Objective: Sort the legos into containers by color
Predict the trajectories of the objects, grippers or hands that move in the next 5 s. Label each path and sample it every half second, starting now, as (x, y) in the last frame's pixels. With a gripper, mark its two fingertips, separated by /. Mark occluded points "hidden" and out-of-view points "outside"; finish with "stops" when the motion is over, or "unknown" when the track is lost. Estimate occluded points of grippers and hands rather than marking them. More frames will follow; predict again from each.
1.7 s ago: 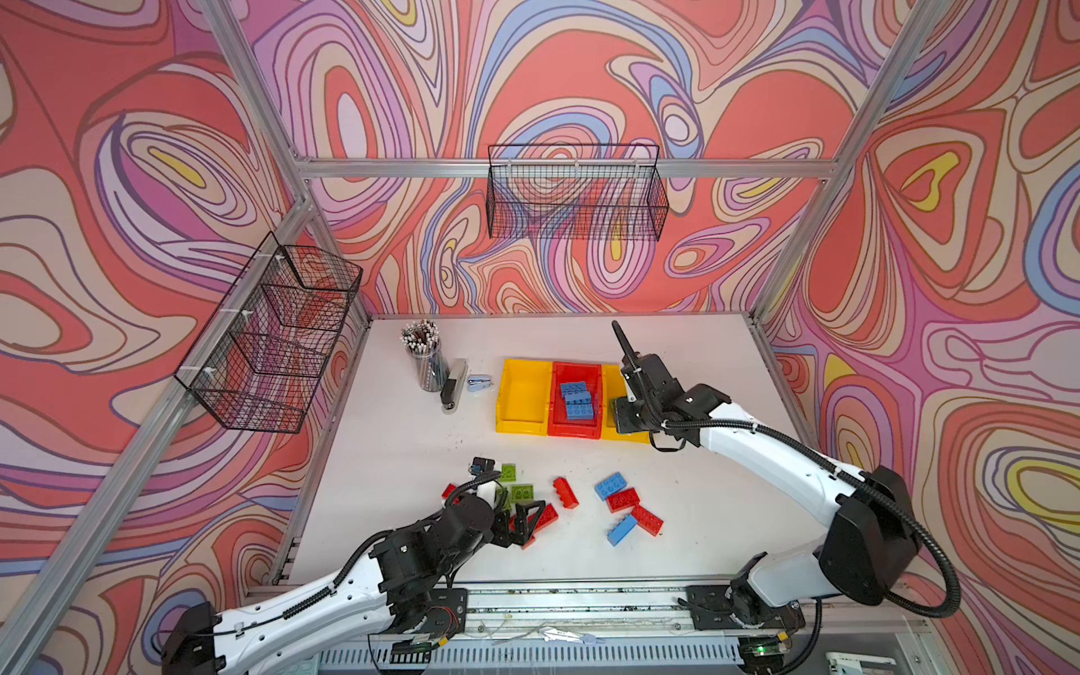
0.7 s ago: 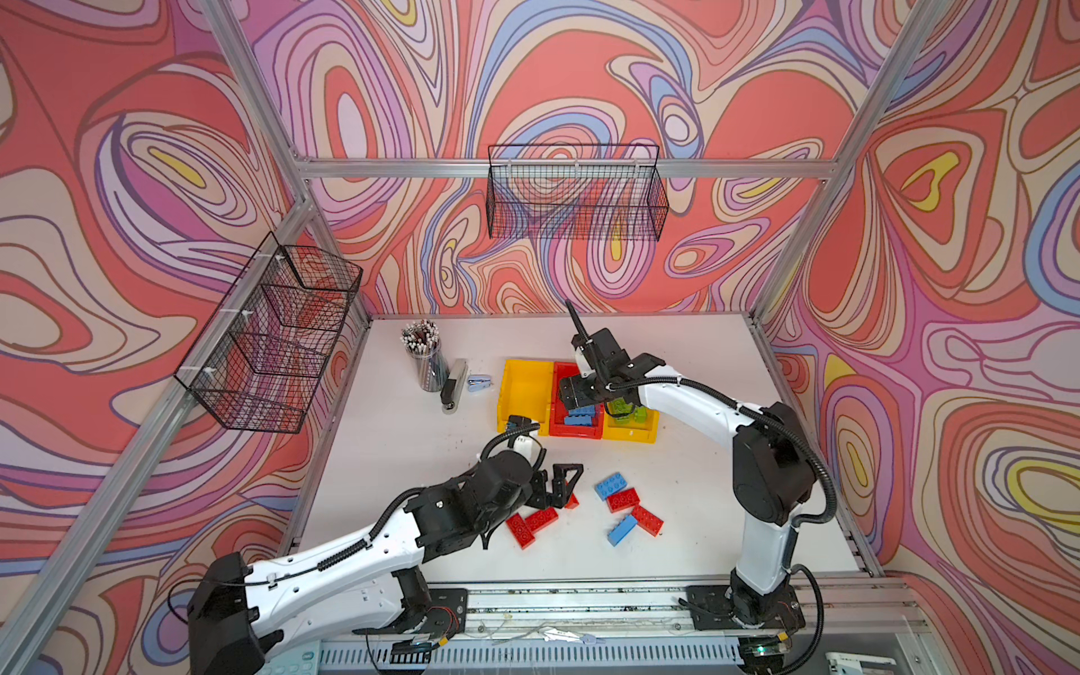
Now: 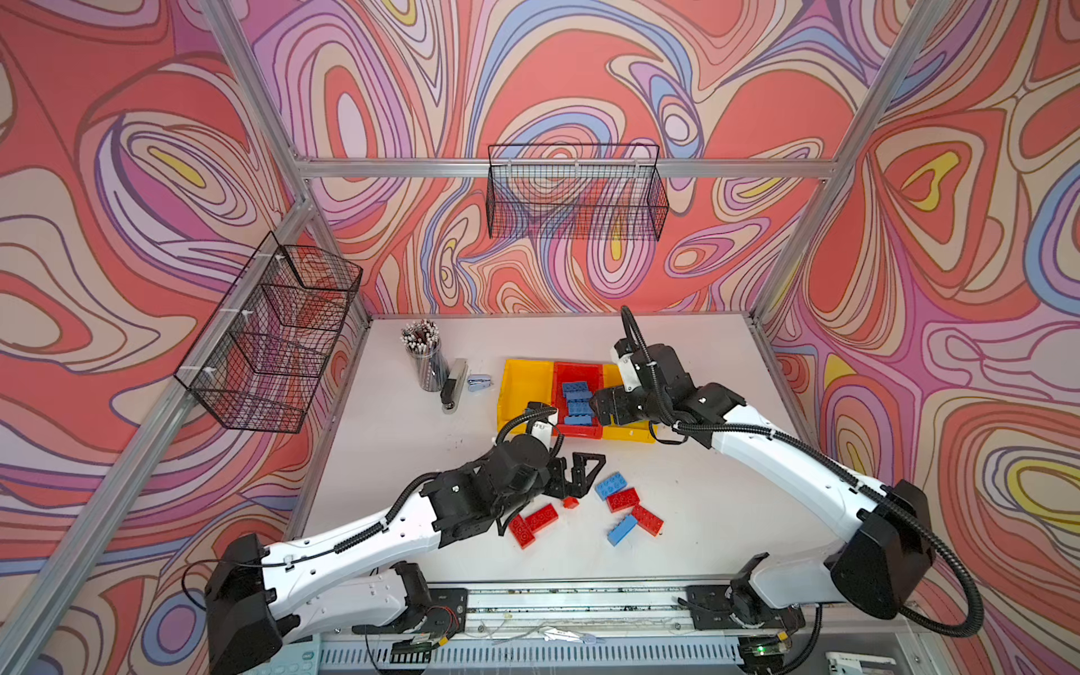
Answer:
blue lego brick: (609, 486) (609, 486) (609, 486) hidden hidden hidden hidden (577, 402) stops
left gripper: (606, 457)/(584, 491) (580, 481)/(561, 513) (561, 496)/(543, 529) (550, 499)/(534, 534) (542, 502)/(525, 537) (538, 503)/(521, 538) (538, 503)/(521, 538) (540, 503)/(523, 538) (547, 510)/(528, 543) (542, 518)/(522, 552) (539, 518)/(519, 552)
right gripper: (594, 393)/(602, 424) (601, 441)/(610, 470) (603, 475)/(612, 502) (598, 481)/(608, 504) (593, 473)/(603, 493) (577, 432)/(587, 452) (563, 390)/(570, 412) (566, 404)/(575, 431) (596, 489)/(609, 521) (594, 515)/(607, 549) (595, 519)/(607, 552)

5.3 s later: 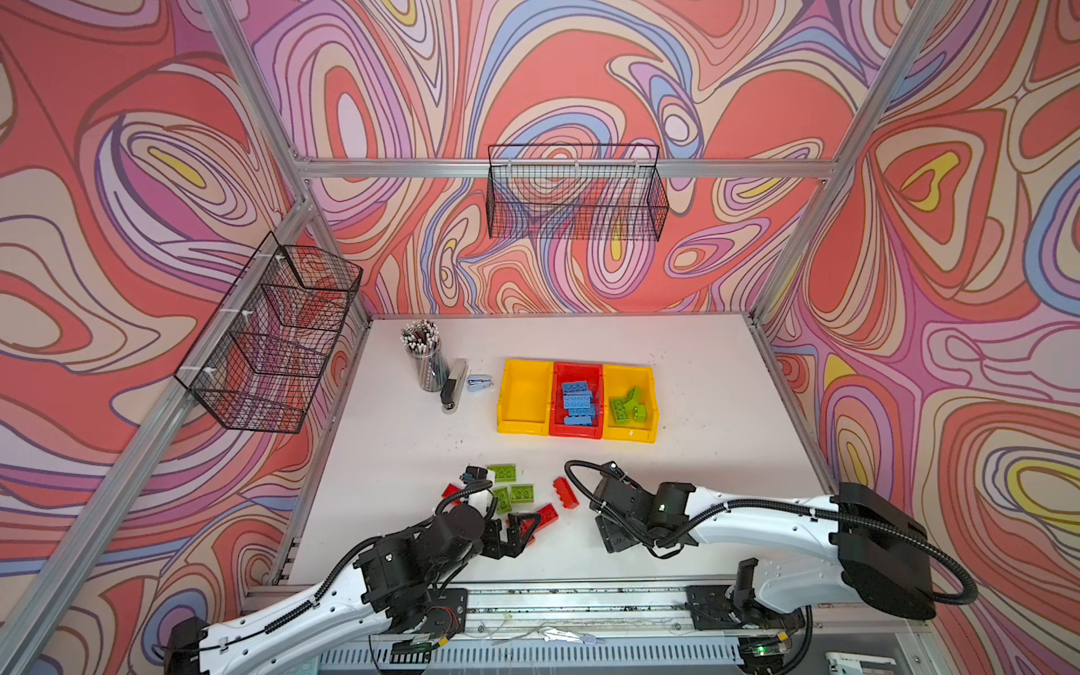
left gripper: (538, 518)/(518, 552) (538, 518)/(518, 552) (537, 518)/(516, 552) (536, 518)/(516, 552) (535, 518)/(515, 552) (537, 515)/(519, 549) (548, 502)/(532, 534) (558, 489)/(544, 519) (574, 482)/(559, 509) (586, 479)/(570, 502) (581, 487)/(560, 503)
right gripper: (597, 520)/(609, 552) (599, 520)/(611, 552) (596, 523)/(609, 553) (598, 526)/(611, 555) (595, 506)/(607, 532) (575, 427)/(585, 451) (583, 409)/(591, 435) (591, 392)/(596, 420) (613, 412)/(618, 441) (635, 436)/(639, 466) (638, 437)/(641, 469)

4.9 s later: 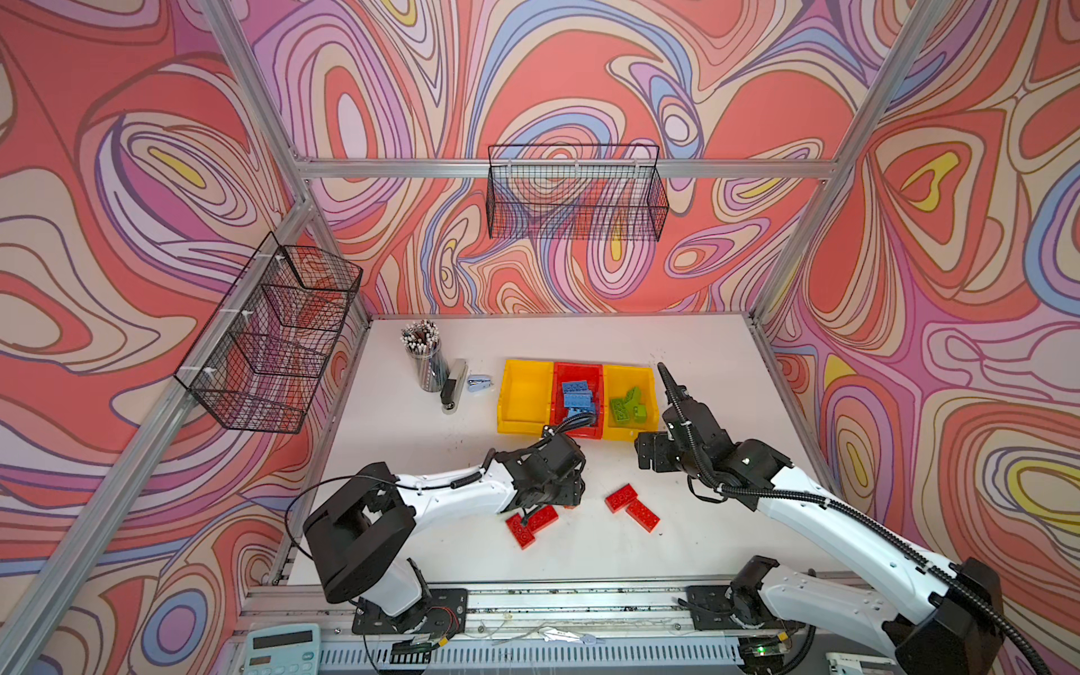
red lego brick: hidden hidden (567, 488) hidden hidden (516, 403) stops
left gripper: (582, 486)/(560, 503) (575, 493)/(557, 501) (575, 486)/(559, 493) (551, 428)/(534, 434) (537, 393)/(516, 398) (550, 405)/(521, 413) (608, 470)/(578, 494) (634, 498)/(609, 523) (629, 497)/(614, 514) (620, 484)/(608, 503) (584, 450)/(572, 468)
right gripper: (638, 437)/(641, 469) (638, 437)/(641, 469) (640, 437)/(643, 469) (640, 431)/(644, 463) (641, 426)/(646, 458) (649, 424)/(655, 457) (670, 427)/(679, 463) (685, 432)/(695, 469) (687, 436)/(697, 474) (688, 437)/(697, 474) (674, 434)/(682, 468)

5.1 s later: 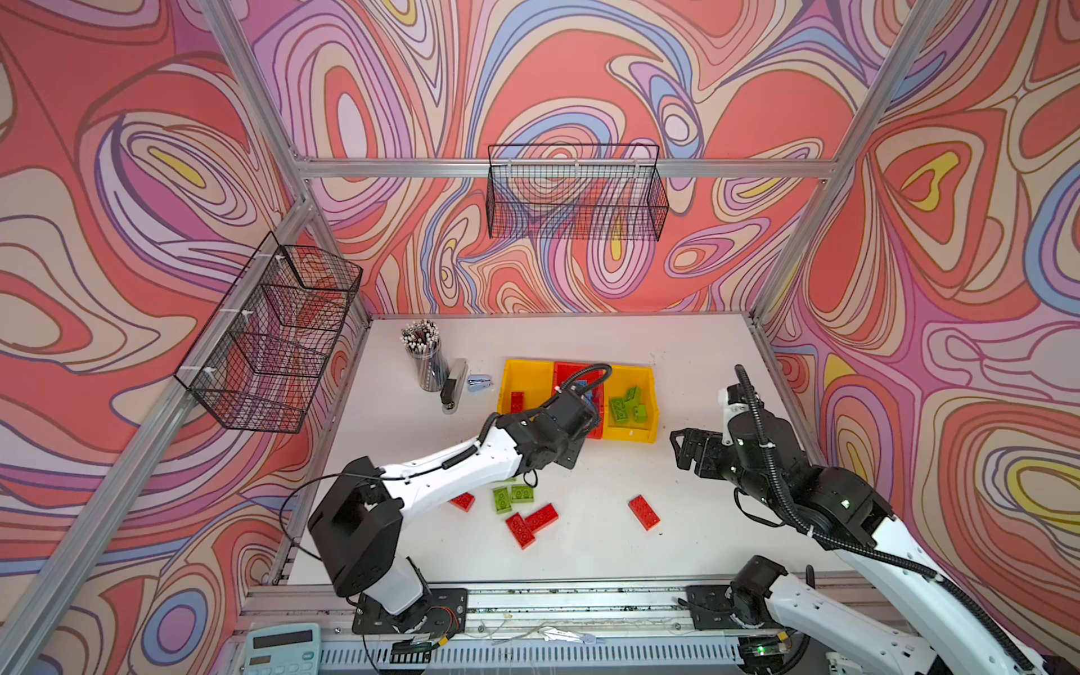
red lego brick: (645, 513) (645, 513) (645, 513) (645, 513) hidden hidden hidden hidden (537, 410) stops
left gripper: (579, 445)/(567, 462) (544, 412)/(528, 418) (536, 401)/(514, 408) (521, 438)/(506, 460) (510, 461)/(497, 489) (503, 474)/(490, 503) (496, 482)/(482, 512) (487, 488)/(473, 517) (482, 492)/(468, 518) (481, 499)/(461, 521) (483, 488)/(459, 507)
right gripper: (672, 434)/(680, 467) (660, 428)/(668, 462) (652, 436)/(660, 467) (639, 462)/(642, 491) (631, 480)/(633, 506) (626, 492)/(628, 515) (595, 468)/(599, 489) (538, 406)/(544, 428) (516, 386)/(525, 415) (554, 423)/(563, 451) (568, 439)/(578, 468)

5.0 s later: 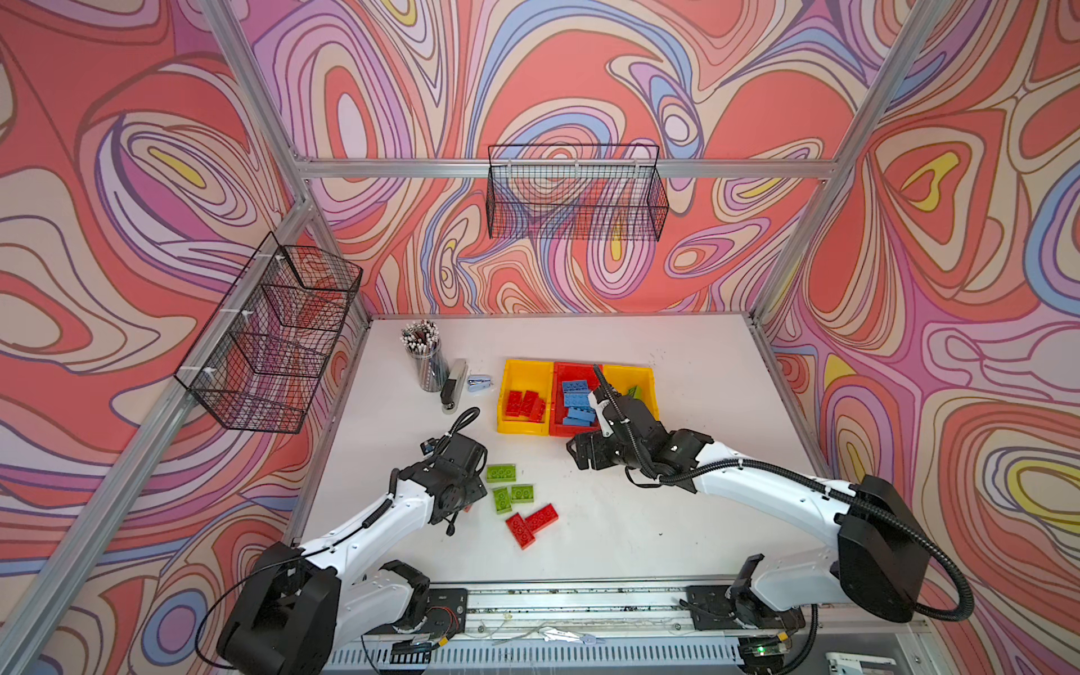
red lego brick: hidden (461, 498) (462, 491) hidden (525, 385) stops
left gripper: (483, 488)/(459, 506) (474, 489)/(459, 505) (480, 468)/(466, 483) (507, 407)/(491, 418) (533, 384)/(508, 393) (538, 426)/(518, 444) (536, 486)/(518, 511) (538, 521)/(514, 541) (535, 528)/(512, 542) stops
right gripper: (569, 440)/(579, 469) (574, 449)/(587, 479) (582, 449)/(596, 479) (591, 447)/(604, 478) (602, 449)/(613, 479) (606, 449)/(615, 480) (610, 449)/(617, 480) (616, 451)/(623, 481) (621, 456)/(628, 486) stops

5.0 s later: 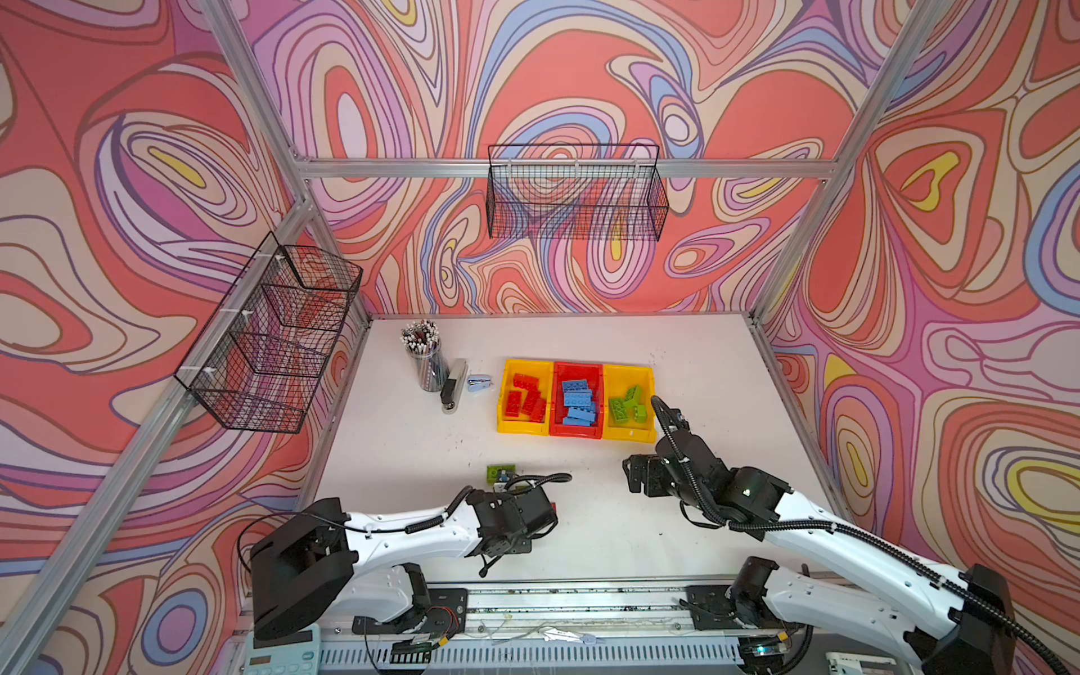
red lego brick: (540, 511) (540, 511) (540, 511) (540, 511) (540, 511) hidden hidden hidden hidden hidden (533, 390)
left gripper: (530, 532)/(513, 540) (538, 508)/(521, 516) (537, 407)/(520, 413) (541, 443)/(526, 456) (545, 478)/(532, 499) (551, 498)/(540, 519) (550, 502)/(545, 522) (548, 501)/(547, 520) (549, 471)/(546, 490) (543, 411)/(536, 427) (542, 378)/(523, 392)

